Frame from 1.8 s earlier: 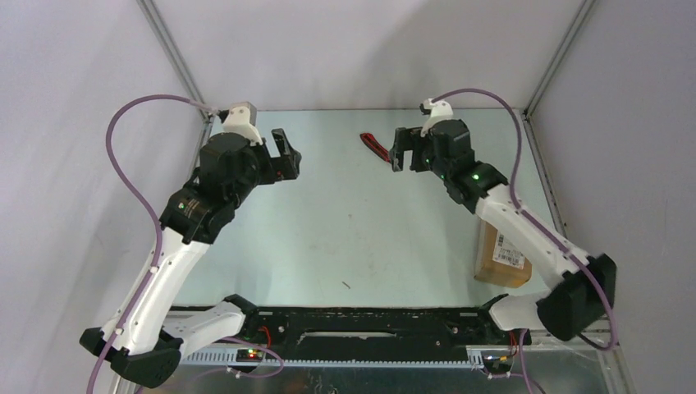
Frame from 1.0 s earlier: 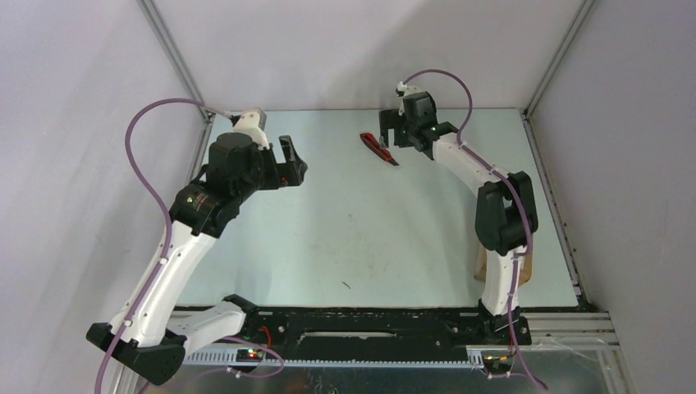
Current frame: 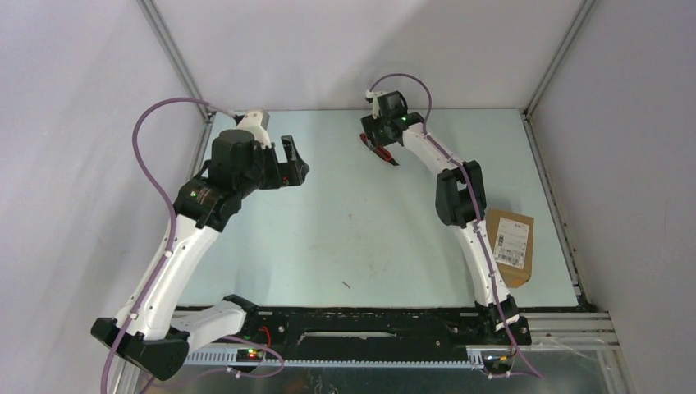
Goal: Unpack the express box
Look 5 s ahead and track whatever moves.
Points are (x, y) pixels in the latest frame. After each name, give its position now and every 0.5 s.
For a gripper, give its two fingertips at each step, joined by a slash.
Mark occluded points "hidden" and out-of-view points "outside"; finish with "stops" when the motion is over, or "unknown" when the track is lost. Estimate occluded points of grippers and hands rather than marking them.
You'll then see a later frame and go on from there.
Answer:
red utility knife: (378, 149) (379, 149) (384, 165) (391, 184) (397, 204) (403, 223) (400, 222) (396, 219) stops
taped cardboard box: (505, 247) (505, 247) (503, 246) (501, 245) (498, 244) (496, 243) (467, 237) (439, 231) (439, 227) (431, 228) (429, 226)
robot's left gripper: (274, 169)/(307, 167) (277, 166)/(309, 163) (277, 166)/(308, 164) (294, 179)/(322, 175) (375, 189)/(400, 188) (407, 200)/(431, 199) (408, 206)/(432, 205) (422, 214)/(441, 213) (426, 212)/(440, 211) (433, 200)/(446, 199) (394, 198)/(410, 196)
robot's right gripper: (372, 145)/(388, 139) (381, 156)/(390, 152) (396, 185)/(400, 184) (395, 226)/(420, 224) (505, 192)/(535, 215) (508, 226)/(524, 255) (447, 222)/(468, 243) (452, 223)/(463, 233) (459, 231)/(462, 233) (454, 233)/(457, 235) (454, 231)/(459, 234)

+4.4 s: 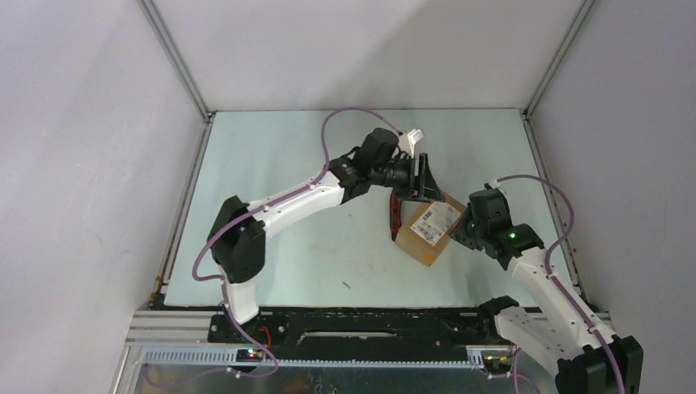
taped cardboard box: (431, 229) (429, 226) (429, 225) (432, 226) (435, 228) (442, 235) (447, 241) (436, 233) (412, 223) stops
robot's left gripper: (433, 201)/(445, 199) (398, 200)/(415, 197) (391, 217)/(403, 216) (396, 214)/(412, 214) (396, 203)/(414, 203) (395, 205)/(413, 205) (417, 214)/(435, 215) (412, 215)/(427, 217) (410, 209)/(424, 211) (374, 202)/(394, 202) (389, 204)/(412, 201)
robot's right gripper: (452, 233)/(455, 235) (455, 233)/(460, 236) (450, 228)/(456, 230) (458, 236)/(462, 238) (460, 239)/(460, 239) (463, 283)/(466, 285) (463, 268)/(473, 278) (456, 248)/(467, 256) (439, 230)/(451, 236) (411, 209)/(430, 216) (416, 210)/(444, 223)

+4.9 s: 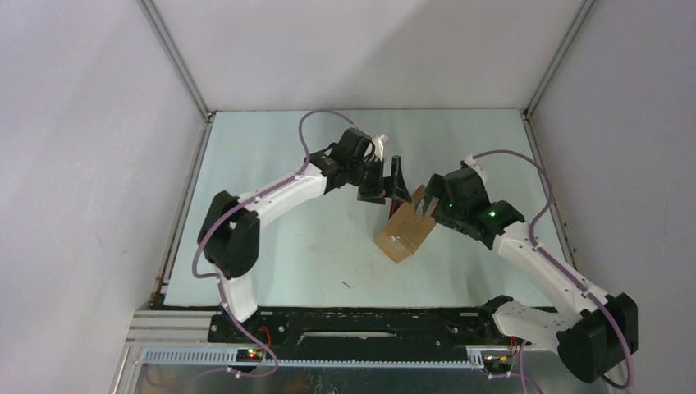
red utility knife: (395, 211) (392, 210) (385, 213) (374, 220) (399, 219) (400, 218) (400, 224) (401, 232) (399, 235) (405, 228) (401, 219)
taped cardboard box: (408, 223) (402, 221) (388, 220) (366, 221) (354, 219) stops
robot's left gripper: (386, 202)/(410, 200) (396, 204)/(415, 199) (384, 204)/(400, 199) (351, 209)/(368, 203) (333, 209)/(350, 202) (332, 196)/(352, 188) (335, 185)/(355, 178) (332, 191)/(352, 183) (333, 190)/(353, 183) (339, 180)/(359, 173) (362, 180)/(379, 174)
robot's right gripper: (418, 207)/(447, 219) (412, 213)/(430, 224) (409, 214)/(416, 218) (379, 207)/(386, 209) (353, 195)/(372, 199) (386, 180)/(412, 181) (383, 211)/(408, 209) (383, 233)/(408, 229) (395, 238)/(406, 236) (411, 235)/(415, 234) (398, 206)/(404, 204)

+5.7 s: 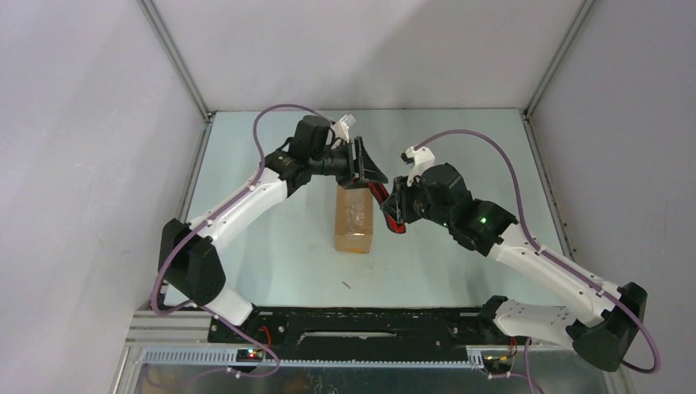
red utility knife: (386, 205) (388, 202) (386, 184) (385, 184) (380, 183) (379, 183) (379, 185) (379, 194) (376, 202) (376, 210) (377, 213)
robot's left gripper: (378, 185)/(388, 181) (384, 185)/(385, 185) (379, 165)/(379, 165) (377, 165)/(377, 165) (368, 160)/(368, 159) (366, 158)/(366, 158) (354, 166)/(359, 160) (348, 176)/(352, 175) (359, 193)/(359, 195) (365, 199)/(362, 202) (365, 210)/(365, 210)
robot's right gripper: (385, 204)/(392, 201) (377, 202)/(400, 194) (375, 202)/(386, 200) (377, 200)/(386, 199) (383, 193)/(394, 194) (380, 191)/(382, 191) (385, 199)/(386, 199) (390, 208)/(391, 207) (390, 215)/(391, 214) (389, 221)/(390, 220) (387, 223)/(391, 219)

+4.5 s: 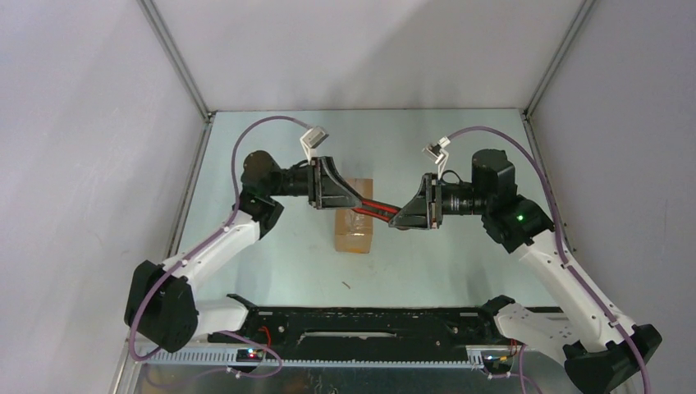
red utility knife: (376, 210) (377, 213) (377, 203) (380, 199) (394, 196) (417, 206) (411, 210) (393, 205) (382, 205) (390, 215) (400, 195)
taped cardboard box: (353, 216) (353, 216) (353, 216) (353, 216) (353, 216) (354, 217) (361, 225) (365, 230) (360, 233) stops
robot's left gripper: (365, 200)/(363, 203) (366, 209)/(365, 210) (363, 199)/(363, 200) (363, 197)/(363, 197) (330, 176)/(346, 168) (321, 177)/(337, 166) (331, 206)/(339, 199) (337, 231)/(342, 227) (303, 234)/(324, 218) (309, 226)/(333, 208) (324, 226)/(344, 211)
robot's right gripper: (389, 221)/(390, 220) (386, 222)/(391, 218) (387, 211)/(391, 209) (387, 203)/(389, 203) (406, 199)/(409, 199) (419, 208)/(423, 208) (413, 211)/(418, 211) (388, 208)/(393, 206) (378, 207)/(382, 205) (387, 219)/(391, 217) (401, 200)/(406, 198)

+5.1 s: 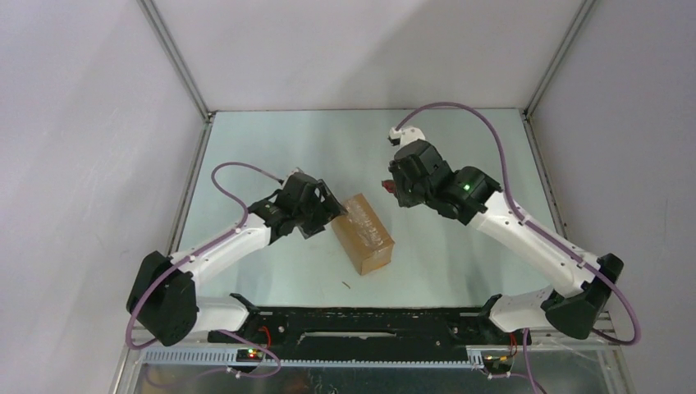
red utility knife: (403, 188) (377, 194) (370, 196) stops
robot's right gripper: (398, 192)/(403, 190) (370, 195)/(375, 192) (368, 199)/(372, 196) stops

